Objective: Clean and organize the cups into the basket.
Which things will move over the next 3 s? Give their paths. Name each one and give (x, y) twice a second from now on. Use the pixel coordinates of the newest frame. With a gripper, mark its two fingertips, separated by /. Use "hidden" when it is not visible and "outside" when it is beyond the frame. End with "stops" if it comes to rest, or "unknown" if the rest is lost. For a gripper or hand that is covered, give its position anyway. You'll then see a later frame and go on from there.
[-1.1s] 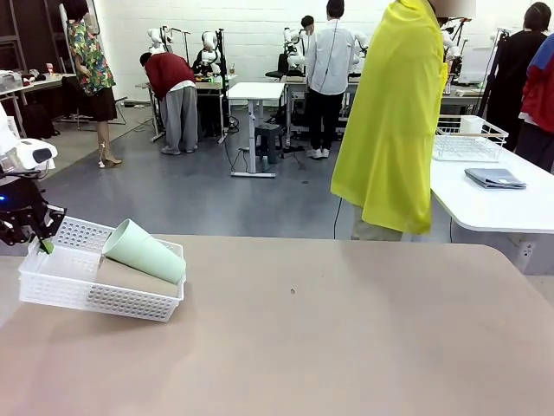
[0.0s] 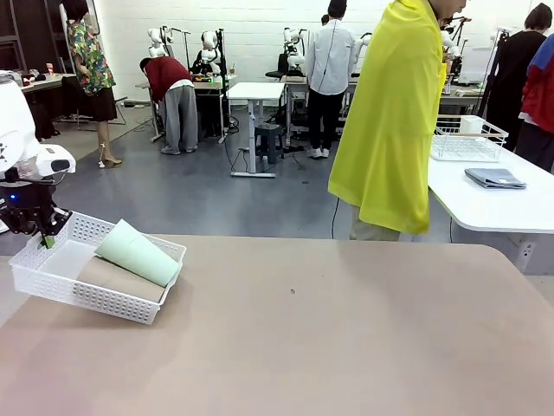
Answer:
white plastic basket: (99, 270) (99, 280) stops
mint green cup: (136, 253) (128, 258) (124, 261) stops
beige cup: (118, 287) (112, 292) (107, 294) stops
robot's left gripper: (62, 243)/(29, 240) (67, 240)/(26, 237) (66, 236)/(24, 233) (65, 201)/(24, 215) outside outside outside

